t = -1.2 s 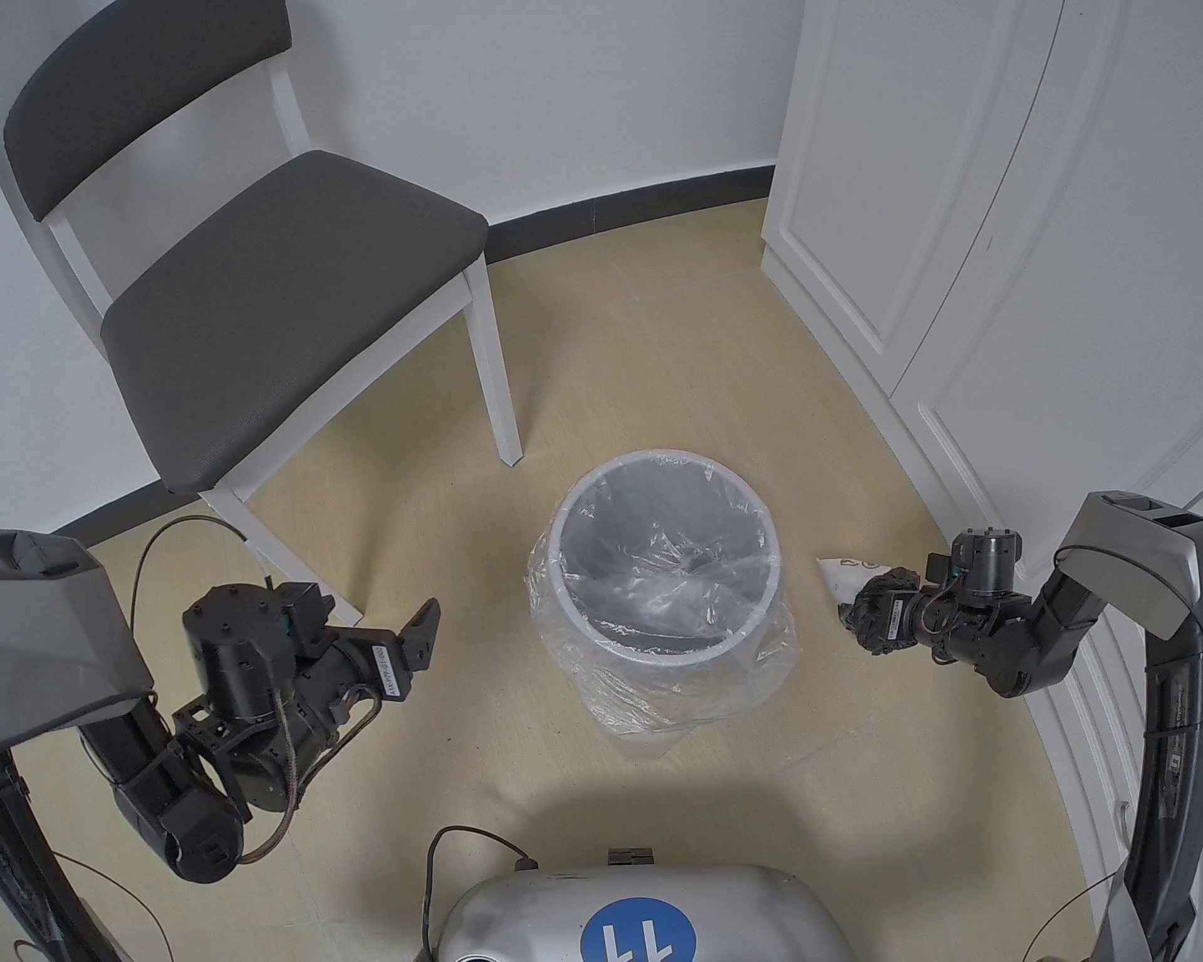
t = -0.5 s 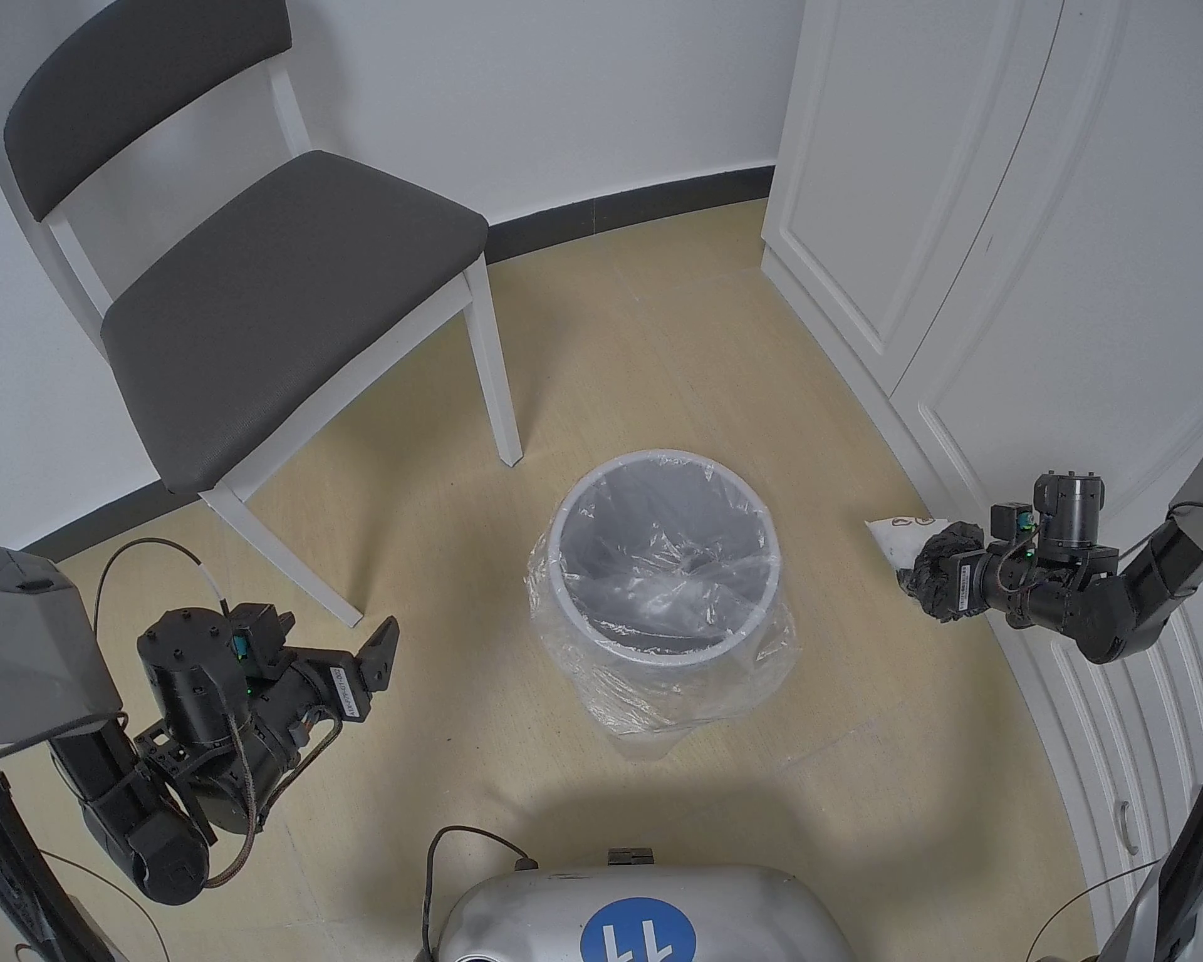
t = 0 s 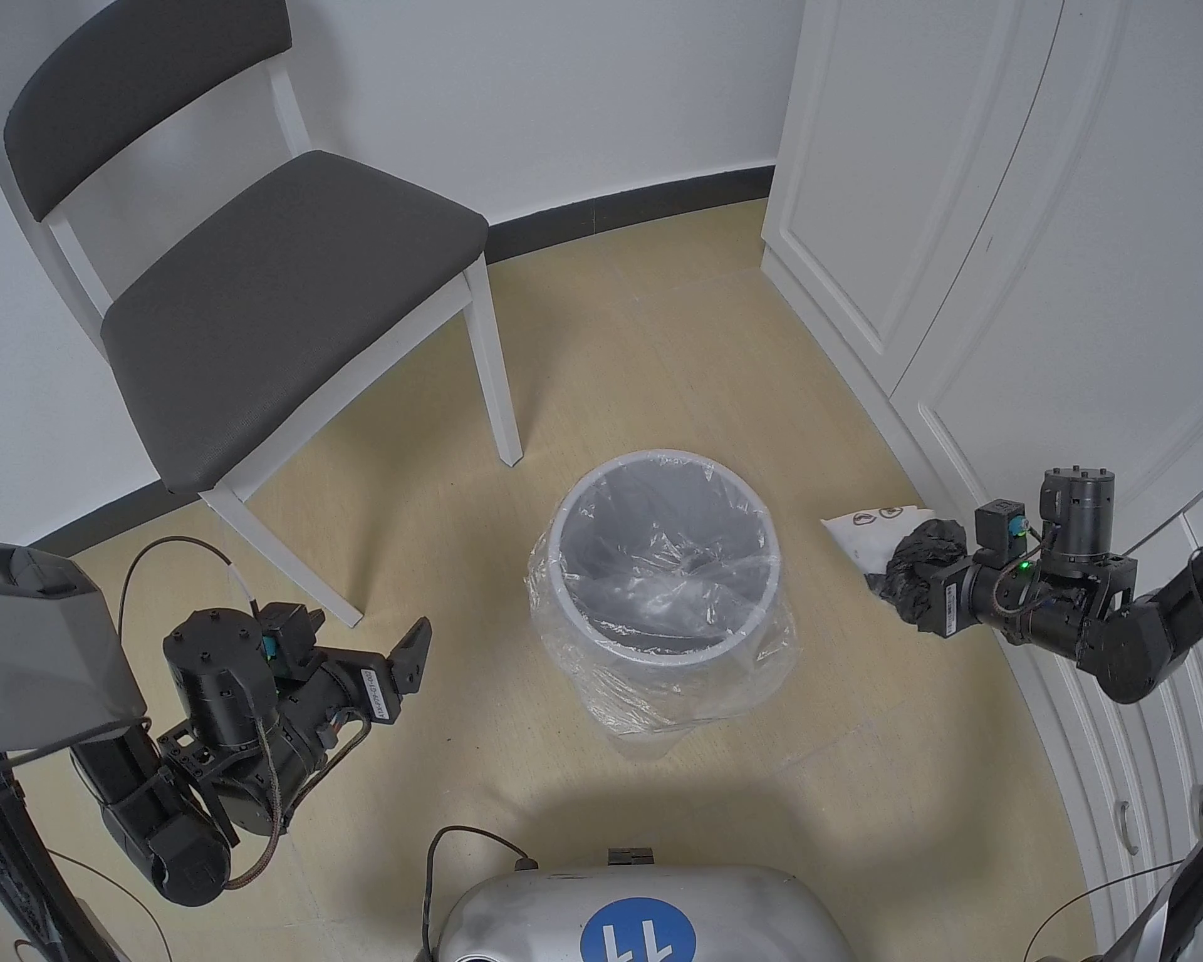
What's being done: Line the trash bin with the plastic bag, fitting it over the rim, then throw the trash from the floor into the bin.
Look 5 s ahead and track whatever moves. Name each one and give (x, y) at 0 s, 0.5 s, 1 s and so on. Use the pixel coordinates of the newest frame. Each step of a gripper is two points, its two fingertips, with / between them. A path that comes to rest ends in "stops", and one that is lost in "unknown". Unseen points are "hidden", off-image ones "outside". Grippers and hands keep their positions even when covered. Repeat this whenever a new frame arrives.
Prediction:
crumpled black plastic bag: (919, 573) (814, 528) (721, 506) (695, 556) (682, 567) (671, 567) (662, 574) (658, 575) (652, 579) (643, 598) (642, 599)
white printed packet: (880, 541) (769, 489) (672, 466) (661, 526) (661, 531) (656, 527) (651, 533) (652, 535) (662, 548) (676, 572) (676, 573)
robot's left gripper: (323, 620)/(424, 628) (320, 604)/(425, 614) (326, 583)/(440, 599) (252, 512)/(386, 566) (227, 530)/(359, 590) (245, 544)/(376, 608) (243, 539)/(375, 602) (246, 540)/(378, 602) (248, 541)/(380, 604) (249, 542)/(380, 605) (258, 553)/(387, 615)
robot's right gripper: (920, 564)/(925, 562) (798, 526)/(804, 523) (718, 488)/(725, 489) (691, 555)/(697, 556) (693, 527)/(698, 529) (663, 588)/(669, 589) (680, 551)/(684, 553) (671, 573)/(675, 575) (661, 532)/(680, 542) (650, 474)/(730, 516) (806, 595)/(884, 565)

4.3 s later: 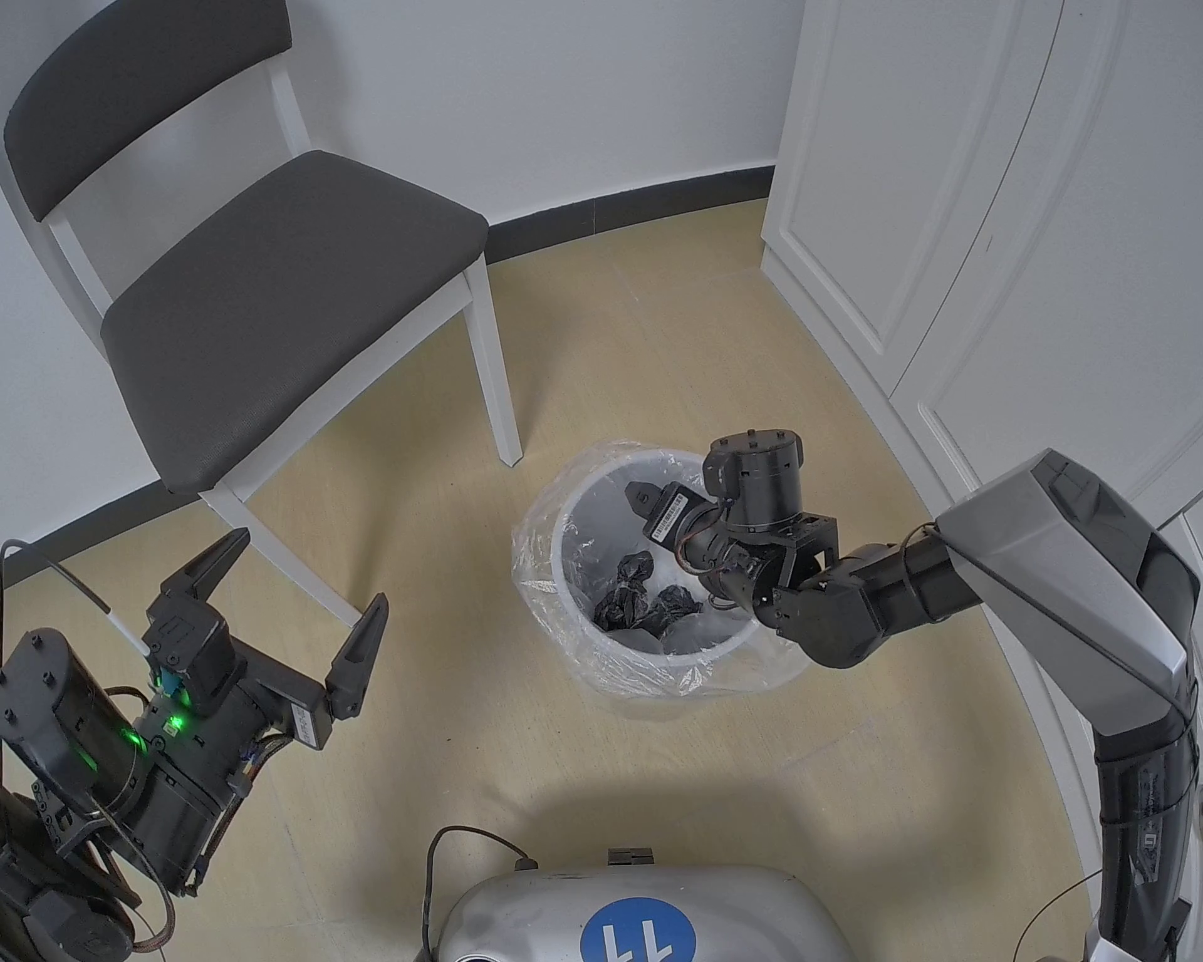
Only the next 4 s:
robot's left gripper: (248, 542)/(380, 605) (251, 546)/(382, 609) (286, 583)/(411, 637) (260, 530)/(382, 557) (223, 458)/(344, 462) (62, 416)/(163, 391) outside/(18, 478) outside/(6, 685) (24, 800)/(98, 816)
robot's right gripper: (635, 490)/(710, 534) (727, 535)/(816, 528) (827, 616)/(900, 586) (883, 568)/(964, 549) (1044, 473)/(1124, 487) (1187, 474)/outside outside outside (1148, 789)/outside

